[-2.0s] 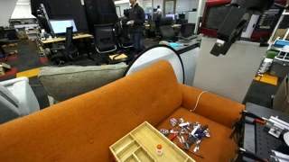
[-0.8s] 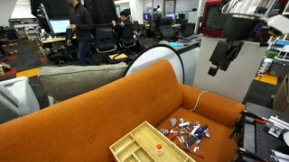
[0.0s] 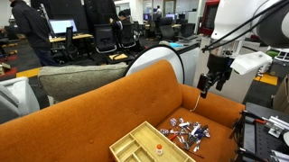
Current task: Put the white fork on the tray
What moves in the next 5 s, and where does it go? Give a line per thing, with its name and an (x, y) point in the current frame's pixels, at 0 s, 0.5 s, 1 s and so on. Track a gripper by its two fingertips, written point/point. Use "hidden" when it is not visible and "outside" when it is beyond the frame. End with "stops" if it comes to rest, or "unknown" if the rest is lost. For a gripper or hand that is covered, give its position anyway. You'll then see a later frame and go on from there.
gripper: (218, 90)/(204, 97) (222, 101)/(209, 110) (213, 114)/(198, 120) (213, 114)/(197, 120) (208, 116)/(193, 120) (200, 120)/(186, 121) (199, 120)/(185, 121) (193, 119)/(180, 117) (189, 122)/(180, 117) (188, 122)/(180, 117) (190, 125)/(183, 119)

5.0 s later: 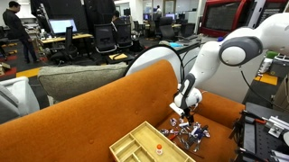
white-handled fork: (186, 124) (186, 124) (186, 124) (186, 124) (186, 124) (186, 124) (185, 121) (179, 112) (172, 110) (167, 115) (165, 123)
gripper: (190, 125)/(183, 119) (191, 126)/(186, 119) (189, 127)/(184, 120) (188, 127)/(184, 121) (186, 127)/(185, 124) (187, 126)/(186, 124) (186, 122)/(184, 121) (180, 113)/(178, 111) (172, 107)/(170, 106) (165, 112)/(162, 112) (159, 123)/(157, 124)

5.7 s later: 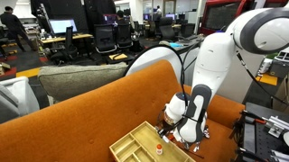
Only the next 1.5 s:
white-handled fork: (162, 135) (164, 141) (165, 144) (165, 144)
gripper: (163, 134)/(161, 136) (165, 140)/(163, 142) (166, 138)/(159, 143) (171, 121)/(160, 123)

